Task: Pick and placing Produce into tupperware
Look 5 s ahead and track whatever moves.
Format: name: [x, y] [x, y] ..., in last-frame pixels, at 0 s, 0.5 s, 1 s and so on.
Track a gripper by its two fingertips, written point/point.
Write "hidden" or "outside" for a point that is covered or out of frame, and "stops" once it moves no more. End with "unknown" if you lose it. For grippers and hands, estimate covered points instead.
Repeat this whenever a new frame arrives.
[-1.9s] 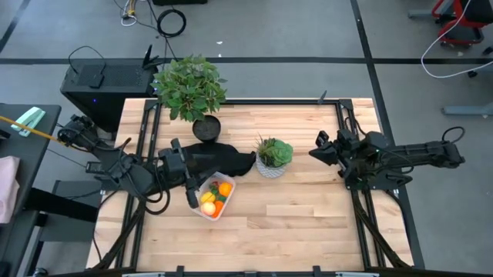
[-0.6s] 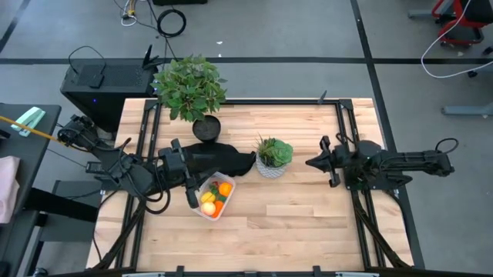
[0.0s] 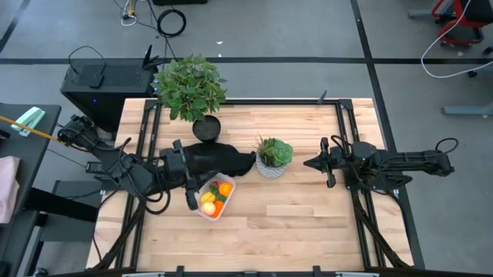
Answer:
robot's left gripper: [216, 157]/[220, 169] [219, 167]/[216, 179] [157, 157]/[157, 159] [155, 165]/[155, 165] [146, 166]/[146, 166] [131, 162]/[131, 163] [164, 157]/[163, 157] [185, 142]/[185, 142] [195, 144]/[195, 144] [199, 155]/[199, 155] [194, 152]/[194, 152]

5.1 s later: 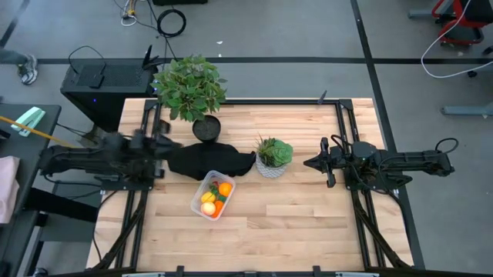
robot's left gripper: [184, 146]/[184, 146] [115, 136]/[115, 136] [173, 148]/[173, 148] [191, 159]/[191, 159] stops

